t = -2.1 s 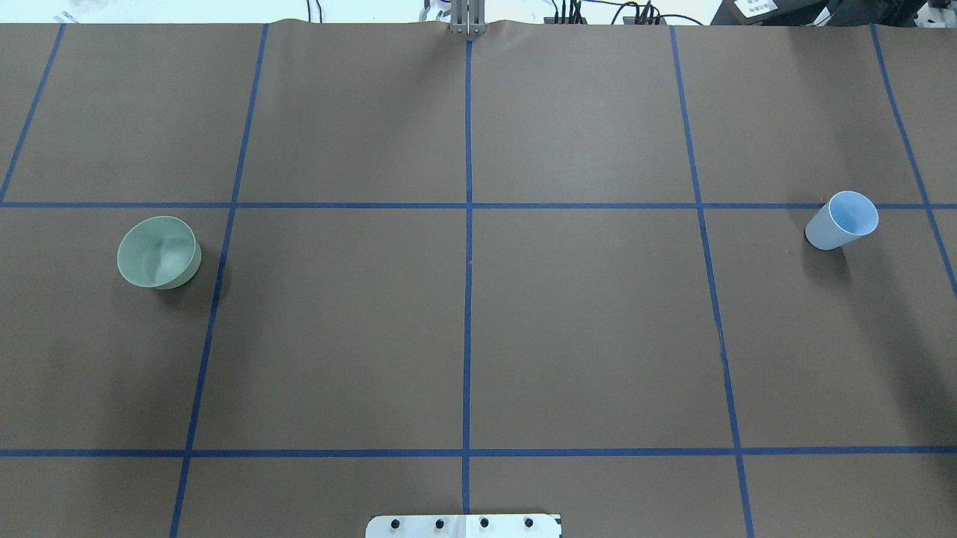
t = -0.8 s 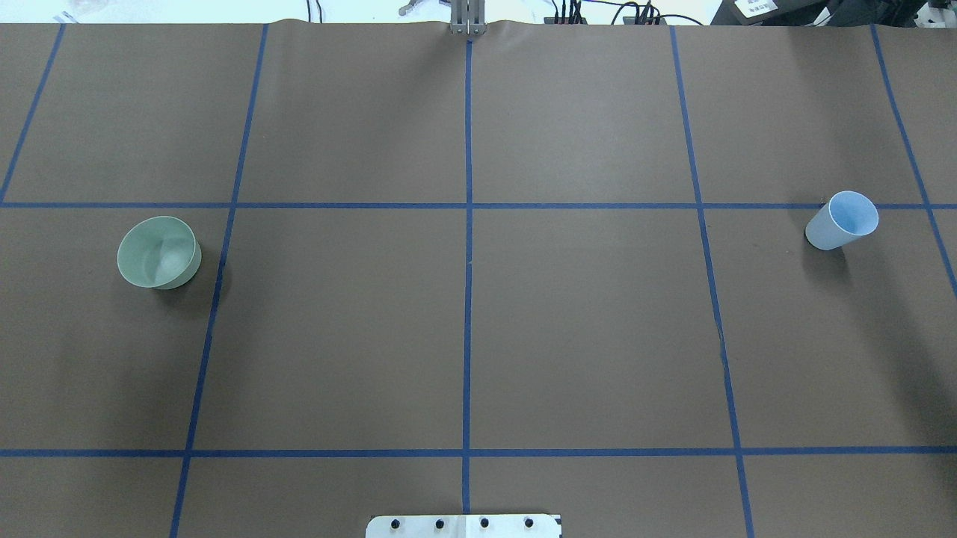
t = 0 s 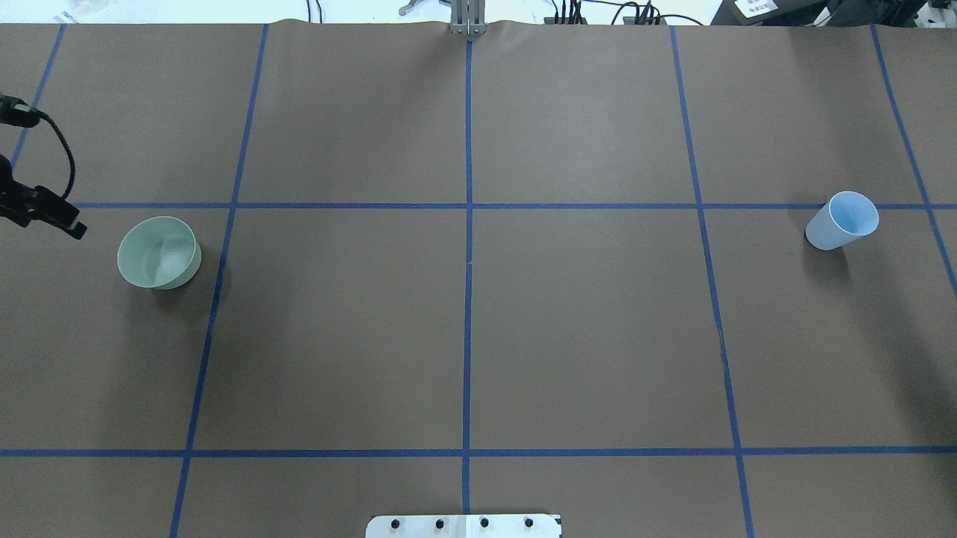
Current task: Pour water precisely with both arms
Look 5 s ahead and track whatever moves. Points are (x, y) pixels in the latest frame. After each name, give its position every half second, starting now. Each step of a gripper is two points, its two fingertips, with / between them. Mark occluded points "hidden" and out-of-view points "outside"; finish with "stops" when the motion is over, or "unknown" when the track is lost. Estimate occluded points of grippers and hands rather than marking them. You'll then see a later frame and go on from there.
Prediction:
pale green bowl: (158, 253) (158, 253) (158, 253) (188, 248) (275, 204) (425, 239) (458, 261) (464, 271) stops
robot's left gripper: (58, 225)/(108, 235) (90, 237)/(140, 245) (113, 249)/(148, 256) (163, 249)/(164, 249) (273, 211)/(275, 211) (394, 250)/(395, 249) (425, 272)/(427, 272) (432, 282)/(434, 282) (422, 278)/(444, 276) (407, 246)/(463, 238) (403, 235)/(461, 225)
robot's right gripper: outside outside outside outside outside outside outside outside outside (956, 227)/outside (903, 226)/(942, 202)

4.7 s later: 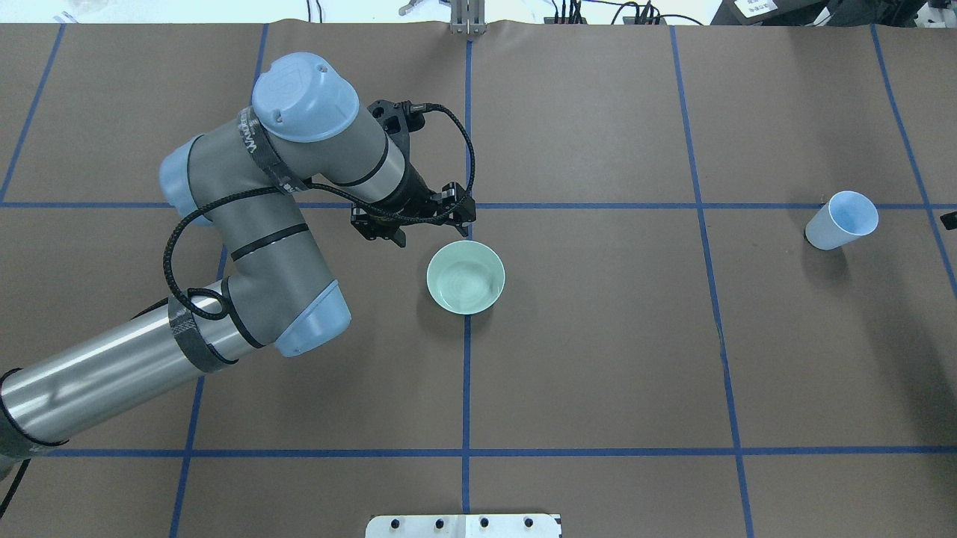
light blue cup: (842, 220) (842, 220) (842, 220) (842, 220) (842, 220) (842, 220) (842, 220) (841, 220) (837, 219) (820, 206) (780, 183)
robot's left gripper: (406, 240)/(463, 231) (400, 232)/(458, 221) (394, 229)/(452, 218) (392, 230)/(449, 219) (391, 230)/(449, 219) (391, 230)/(449, 219) (390, 231)/(447, 220) (388, 233)/(445, 221) (387, 233)/(444, 221) (385, 228)/(442, 216) (301, 211)/(356, 199)
robot's right gripper: (943, 225)/outside (879, 226)/(916, 201) (873, 233)/(906, 204) (868, 230)/(903, 201) (862, 235)/(897, 206) (850, 244)/(885, 215) (837, 237)/(872, 209) (817, 235)/(853, 208) (811, 233)/(842, 209) (792, 214)/(819, 193) (738, 184)/(771, 163)

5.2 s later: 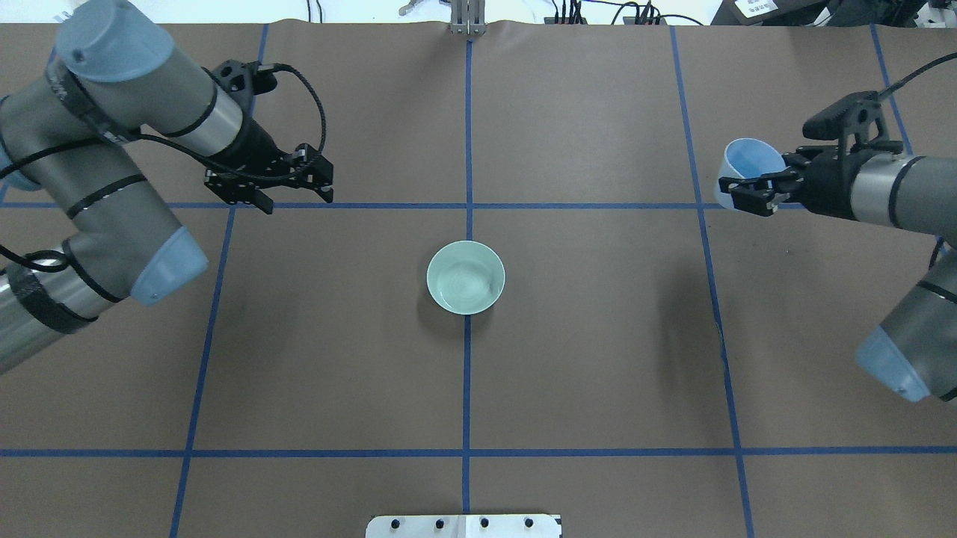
light blue cup: (751, 173) (615, 198) (510, 259) (495, 267) (498, 267) (500, 264) (505, 260) (511, 255) (510, 253) (508, 252) (518, 247)
robot's left gripper: (246, 204)/(300, 196) (190, 195)/(242, 193) (159, 189)/(211, 190) (154, 191)/(206, 192) (153, 193)/(205, 193) (151, 192)/(203, 193) (148, 192)/(199, 193) (147, 192)/(199, 193) (147, 192)/(199, 193) (144, 189)/(196, 190) (146, 184)/(199, 185)
robot's right gripper: (689, 187)/(724, 167) (558, 223)/(598, 201) (493, 281)/(533, 255) (475, 290)/(506, 257) (477, 291)/(501, 253) (478, 282)/(497, 243) (485, 276)/(499, 234) (500, 274)/(509, 230) (506, 271)/(513, 227) (495, 267)/(511, 225) (491, 265)/(526, 235)

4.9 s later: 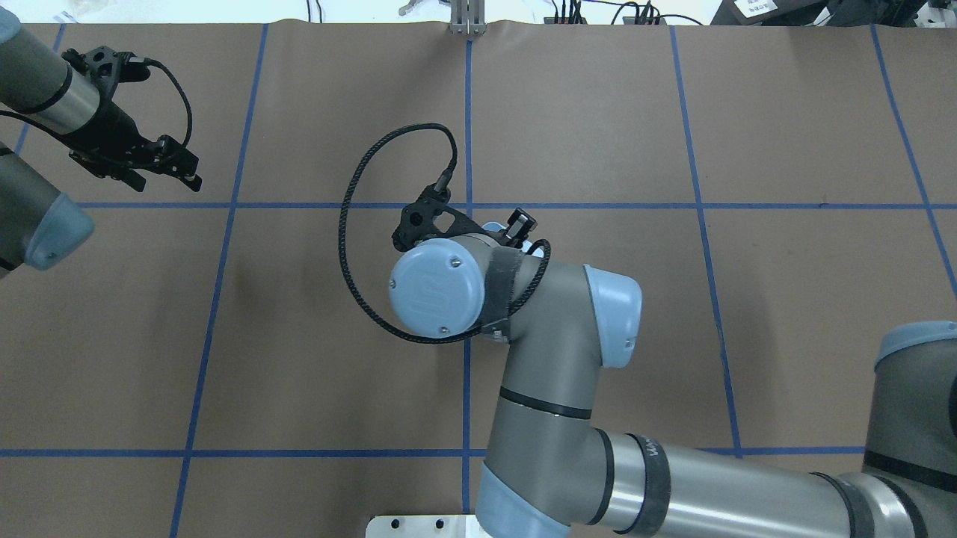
light blue cup: (507, 251) (617, 216) (709, 210) (792, 222) (839, 233) (840, 242) stops
robot's left gripper: (146, 185)/(198, 185) (152, 182)/(205, 182) (159, 177)/(212, 176) (161, 175)/(214, 173) (162, 174)/(215, 173) (197, 171)/(251, 164) (261, 190)/(315, 180) (318, 219)/(373, 208) (352, 245)/(407, 234) (379, 282)/(434, 275) (407, 289)/(458, 283)
robot's right gripper: (490, 267)/(523, 236) (572, 222)/(613, 206) (719, 211)/(757, 199) (793, 232)/(827, 223) (817, 231)/(852, 223) (818, 240)/(853, 231) (814, 250)/(860, 239) (814, 255)/(858, 242) (840, 238)/(882, 227) (874, 206)/(917, 195) (921, 175)/outside

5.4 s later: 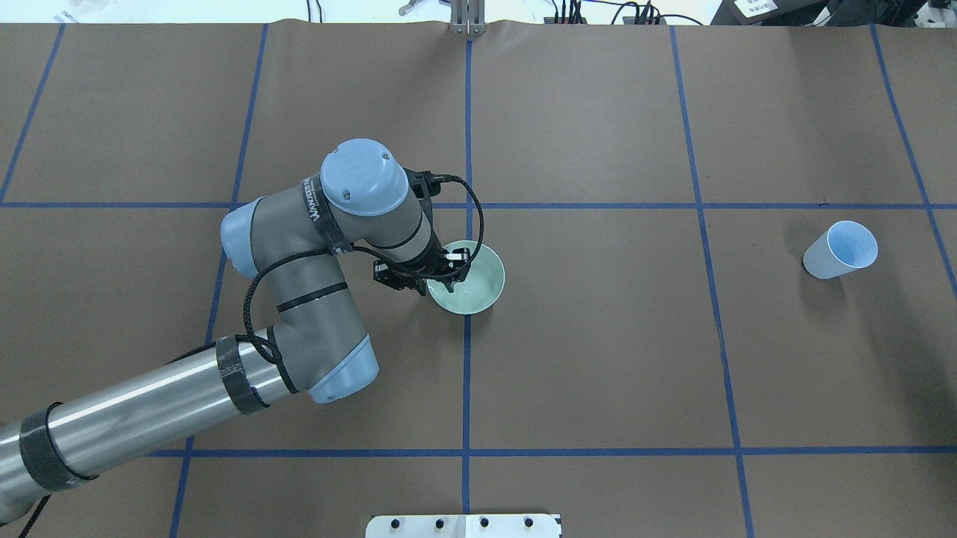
pale green bowl: (465, 278) (414, 274) (363, 270) (232, 277) (120, 282) (104, 284) (94, 286) (85, 287) stops
robot's left gripper: (422, 289)/(451, 285) (436, 283)/(437, 283) (357, 269)/(358, 269) (179, 279)/(180, 279) (84, 279)/(86, 279) (53, 281)/(54, 281) (48, 284)/(50, 284) (18, 262)/(60, 265) outside outside outside

